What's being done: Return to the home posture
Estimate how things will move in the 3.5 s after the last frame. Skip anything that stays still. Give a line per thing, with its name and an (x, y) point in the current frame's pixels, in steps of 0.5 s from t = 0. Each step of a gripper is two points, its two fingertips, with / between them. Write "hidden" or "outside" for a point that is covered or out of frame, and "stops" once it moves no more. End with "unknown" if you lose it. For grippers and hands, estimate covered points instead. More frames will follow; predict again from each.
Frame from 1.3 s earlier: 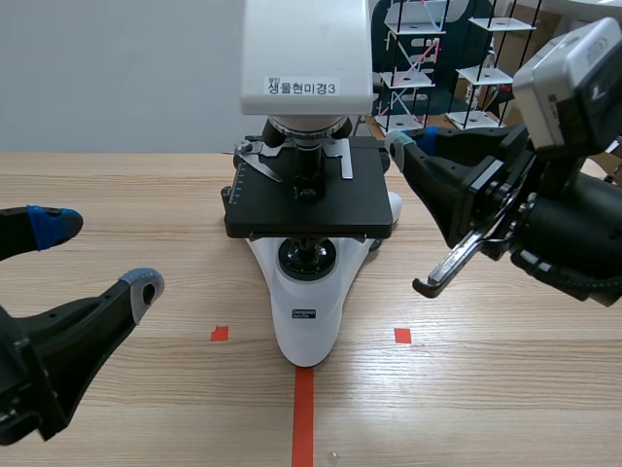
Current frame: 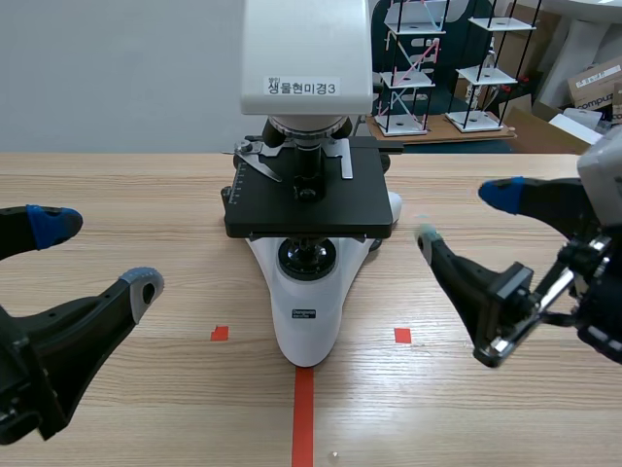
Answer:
robot's right gripper: (423, 238)/(484, 194) (479, 300)/(560, 236) (487, 300)/(572, 230) stops

